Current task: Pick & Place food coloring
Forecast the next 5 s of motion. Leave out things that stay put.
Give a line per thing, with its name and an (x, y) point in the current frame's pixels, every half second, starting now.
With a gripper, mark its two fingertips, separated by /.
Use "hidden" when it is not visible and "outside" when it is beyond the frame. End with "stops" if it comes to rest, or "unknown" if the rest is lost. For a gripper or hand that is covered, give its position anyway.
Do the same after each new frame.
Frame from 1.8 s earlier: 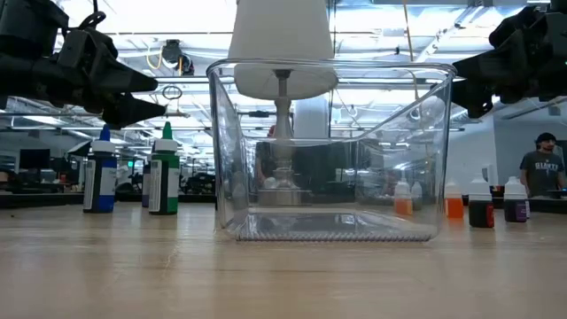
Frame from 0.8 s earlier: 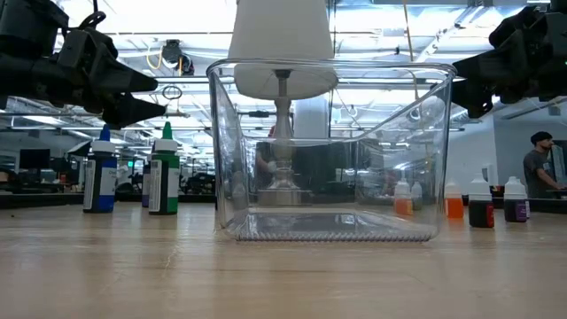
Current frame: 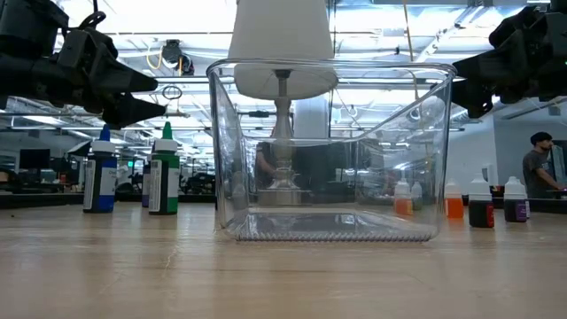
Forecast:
robot's right gripper: (451, 82)/(438, 98) (451, 82)/(438, 98) (451, 80)/(438, 96) (448, 48)/(436, 77) (421, 51)/(433, 72) (394, 109)/(408, 110) (417, 175)/(430, 170) (412, 198)/(427, 193) (414, 199)/(426, 196) (418, 198)/(423, 198) (395, 162)/(398, 163)

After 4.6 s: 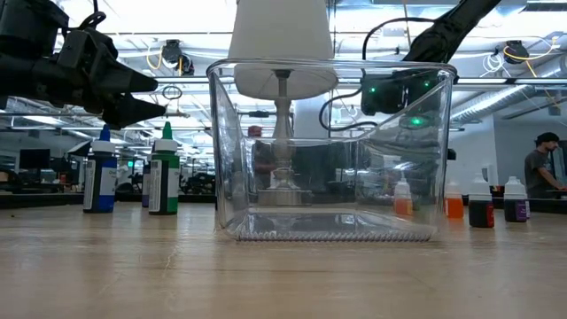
clear plastic bin: (331, 149) (331, 149) (331, 149) (331, 149) (331, 149) (327, 148) (309, 148) (291, 149) stops
small dark green food coloring bottle: (416, 196) hidden hidden hidden (298, 139) (315, 184) (312, 192) (301, 199) (290, 207) stops
robot's right gripper: (417, 198)/(420, 197) (381, 137)/(384, 138) outside/(308, 1) (278, 58)/(280, 61) (297, 160)/(298, 160) (322, 200)/(323, 199) (317, 201)/(320, 198) (308, 102)/(313, 110) (373, 92)/(375, 92) (404, 169)/(409, 164) (401, 197)/(407, 191)

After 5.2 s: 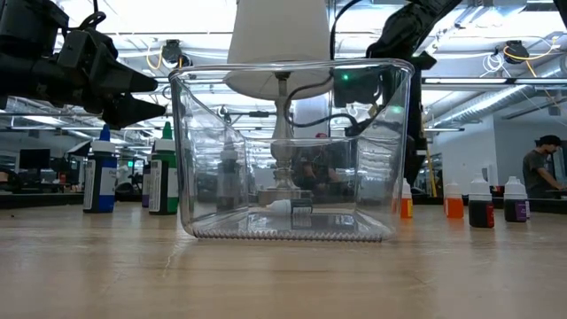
small yellow food coloring bottle: hidden hidden hidden hidden (303, 15) (274, 78) (282, 136) (299, 194) (287, 193) (280, 193) (278, 193)
robot's right gripper: (403, 199)/(409, 194) (403, 198)/(407, 195) (395, 196)/(396, 195) (362, 117)/(364, 119) outside (266, 85)/(267, 88) (295, 187)/(294, 187) (297, 204)/(297, 202) (284, 200)/(285, 198) (276, 201)/(278, 196) (273, 185)/(277, 180)

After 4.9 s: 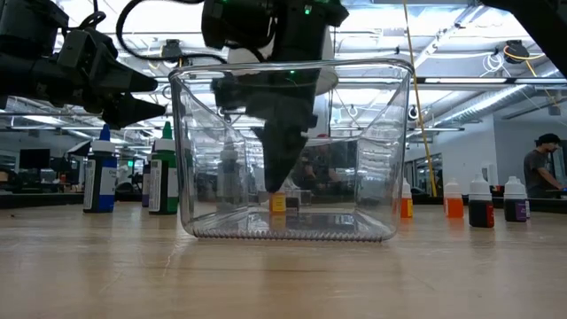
clear plastic bin: (291, 149) (291, 149) (291, 149) (291, 149) (291, 149) (280, 150) (245, 147) stops
small dark green food coloring bottle: (282, 205) (282, 205) (282, 205) (282, 205) (280, 205) (260, 205) (203, 205) stops
small yellow food coloring bottle: (278, 193) (278, 193) (278, 193) (278, 193) (277, 193) (257, 194) (198, 200) (201, 206) stops
small orange food coloring bottle: (403, 198) (403, 198) (403, 198) (403, 198) (382, 203) (377, 208) (386, 208) (387, 208) (388, 208) (363, 181) (344, 111)
robot's left gripper: (170, 110)/(163, 86) (170, 110)/(163, 86) (170, 110)/(163, 86) (170, 110)/(162, 86) (170, 110)/(163, 86) (170, 110)/(162, 86) (170, 110)/(162, 86) (170, 110)/(163, 86) (170, 110)/(162, 86) (170, 110)/(162, 86) (172, 95)/(164, 68)
robot's right gripper: (273, 194)/(276, 189) (319, 126)/(323, 127) (387, 117)/(388, 116) (398, 166)/(400, 162) (399, 188)/(402, 185) (363, 193)/(371, 192) (379, 208)/(386, 204) (389, 210)/(397, 207) (400, 224)/(404, 221) (369, 192)/(370, 191) (343, 105)/(344, 105)

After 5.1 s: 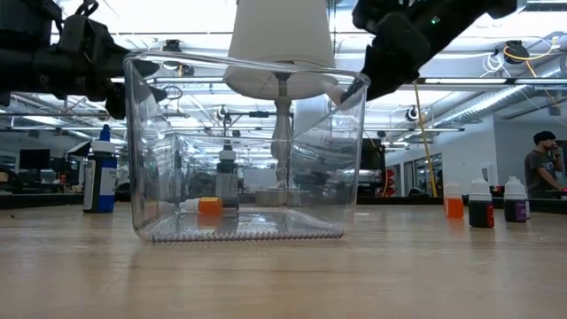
clear plastic bin: (245, 147) (245, 147) (245, 147) (245, 147) (245, 147) (245, 147) (245, 147) (245, 147) (245, 147) (245, 147) (226, 144)
small yellow food coloring bottle: (201, 206) (201, 206) (201, 206) (201, 206) (201, 206) (201, 206) (201, 206) (201, 206) (201, 206) (201, 206) (186, 205)
small orange food coloring bottle: (341, 96) (326, 74) (324, 68) (325, 70) (326, 71) (326, 71) (326, 72) (325, 72) (245, 89) (205, 157) (188, 187)
robot's left gripper: (172, 94)/(164, 67) (172, 95)/(161, 63) (167, 66)/(137, 18) (202, 72)/(199, 39) (305, 64)/(302, 52) (329, 71)/(330, 66) (329, 74)/(330, 72) (328, 74)/(328, 74) (247, 97)/(246, 96) (210, 162)/(208, 162) (192, 198)/(189, 199)
robot's right gripper: (337, 99)/(337, 100) (322, 82)/(322, 82) (320, 77)/(320, 77) (321, 80)/(321, 80) (322, 81)/(322, 82) (323, 82)/(323, 83) (323, 82)/(323, 83) (323, 83)/(323, 83) (324, 81)/(324, 83) stops

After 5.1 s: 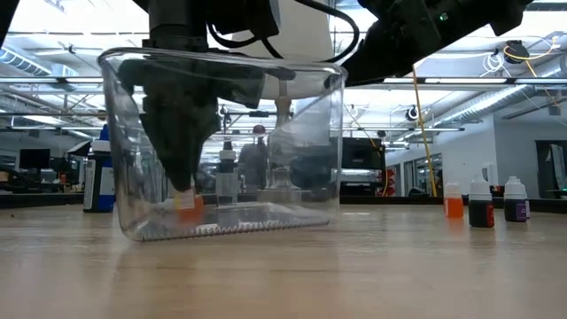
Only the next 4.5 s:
robot's left gripper: (195, 198)/(191, 199) (205, 181)/(195, 180) (236, 82)/(224, 65) (184, 74)/(175, 56) (163, 85)/(153, 69) (154, 101)/(144, 89) (148, 91)/(140, 80) (144, 106)/(138, 95) stops
robot's right gripper: (324, 78)/(324, 80) (324, 78)/(324, 80) (357, 48)/(356, 53) (442, 94)/(440, 98) (452, 153)/(453, 154) (441, 168)/(441, 168) (459, 178)/(459, 176) (450, 181)/(450, 179) (450, 188)/(449, 186) (448, 189)/(447, 187)

